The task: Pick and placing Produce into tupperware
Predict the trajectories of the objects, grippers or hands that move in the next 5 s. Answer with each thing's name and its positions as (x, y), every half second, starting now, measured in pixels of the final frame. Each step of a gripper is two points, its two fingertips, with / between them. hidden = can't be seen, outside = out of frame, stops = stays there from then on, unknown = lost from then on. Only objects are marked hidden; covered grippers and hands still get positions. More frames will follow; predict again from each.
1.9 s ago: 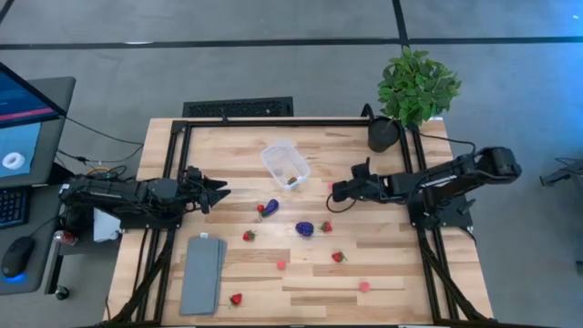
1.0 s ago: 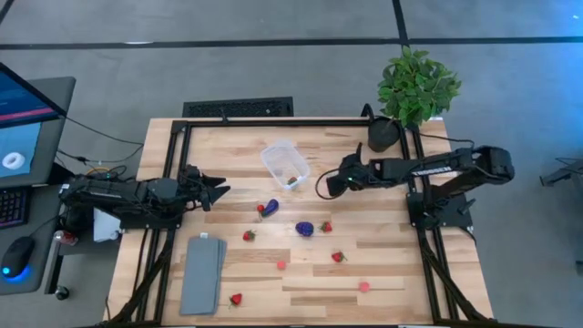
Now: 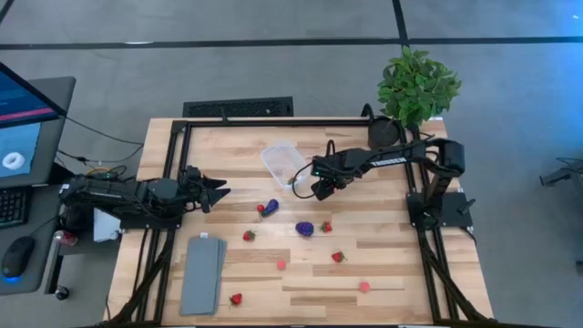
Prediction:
robot's right gripper: (327, 189)/(338, 182) (326, 191)/(337, 184) (328, 190)/(336, 185) (328, 189)/(335, 185) (328, 189)/(335, 185) (328, 190)/(334, 186) (328, 190)/(334, 186) (328, 191)/(334, 187) (324, 181)/(330, 178) (304, 170)/(309, 167) (283, 166)/(287, 163)

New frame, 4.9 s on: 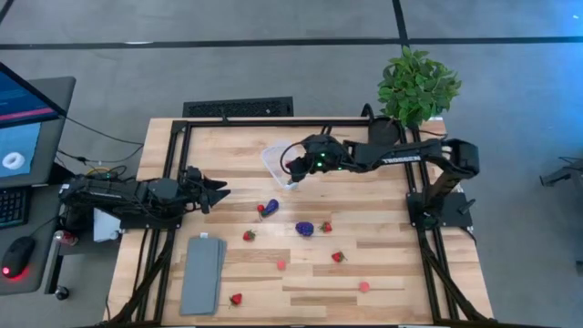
small pink fruit: (291, 165) (290, 170) (288, 175) (286, 180) stops
robot's right gripper: (286, 166)/(291, 163) (274, 166)/(278, 163) (278, 164)/(283, 161) (280, 165)/(287, 160) (288, 174)/(295, 166) (326, 191)/(331, 179) (345, 214)/(349, 200) (364, 253)/(368, 239) (366, 280)/(371, 267) (359, 297)/(365, 286) (368, 291)/(375, 280)

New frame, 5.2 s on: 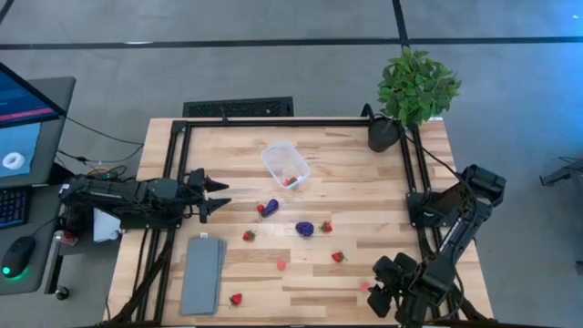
robot's right gripper: (369, 289)/(376, 278) (369, 291)/(375, 279) (365, 287)/(370, 273) (367, 291)/(371, 277) (364, 293)/(369, 280) (363, 292)/(367, 279) (360, 294)/(365, 281) (364, 295)/(368, 283) stops

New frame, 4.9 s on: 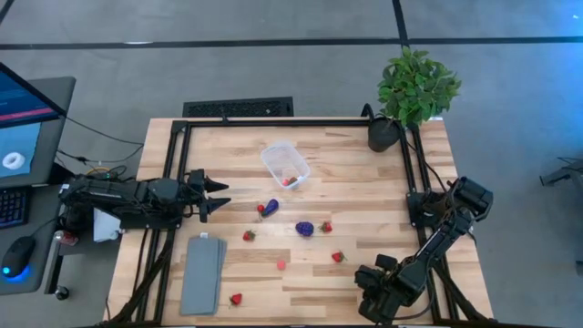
small pink fruit: hidden hidden (347, 278) (321, 247) (300, 208) (297, 172) (299, 152) (294, 153) (284, 159) (280, 161) (279, 162)
robot's right gripper: (364, 294)/(367, 285) (361, 295)/(364, 286) (346, 283)/(349, 275) (319, 254)/(322, 245) (296, 214)/(299, 205) (294, 175)/(298, 166) (297, 155)/(303, 148) (291, 156)/(296, 149) (279, 163)/(284, 157) stops

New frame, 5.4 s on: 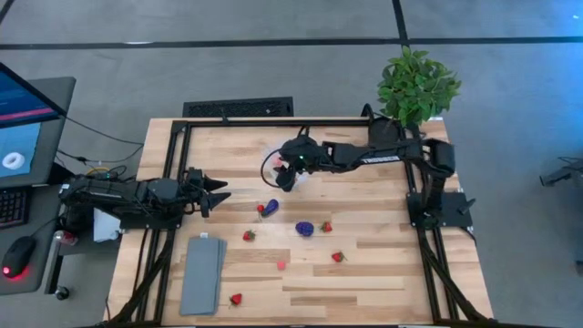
red strawberry: (249, 236) (249, 236) (249, 236) (249, 236) (249, 236) (249, 236) (249, 236) (249, 235) (249, 236) (256, 234) (269, 218)
robot's left gripper: (228, 184)/(231, 194) (230, 198)/(230, 209) (231, 206)/(230, 219) (234, 216)/(230, 231) (243, 225)/(239, 240) (249, 228)/(247, 242) (252, 230)/(250, 244) (251, 230)/(250, 240) (251, 231)/(250, 240) (260, 233)/(258, 241) (278, 217)/(277, 226)
robot's right gripper: (274, 169)/(280, 158) (292, 192)/(295, 179) (326, 223)/(330, 211) (355, 236)/(362, 226) (372, 238)/(382, 229) stops

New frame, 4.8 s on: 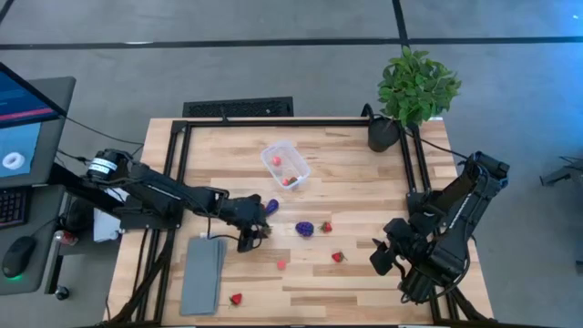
red strawberry: (265, 231) (274, 199) (280, 170) (280, 157) (283, 158) (284, 161) (284, 167) stops
robot's left gripper: (270, 226)/(269, 235) (285, 197)/(285, 206) (284, 162)/(286, 171) (280, 147)/(283, 155) (286, 152)/(288, 160) (288, 154)/(291, 162) (288, 154)/(292, 163) (290, 161)/(292, 172) (271, 169)/(271, 180) (250, 187)/(248, 198) (253, 198)/(250, 209)
robot's right gripper: (373, 239)/(384, 229) (373, 239)/(384, 228) (371, 236)/(382, 225) (366, 229)/(378, 218) (364, 229)/(375, 218) (364, 228)/(375, 217) (362, 226)/(374, 215) (362, 226)/(374, 215) (361, 223)/(373, 213) stops

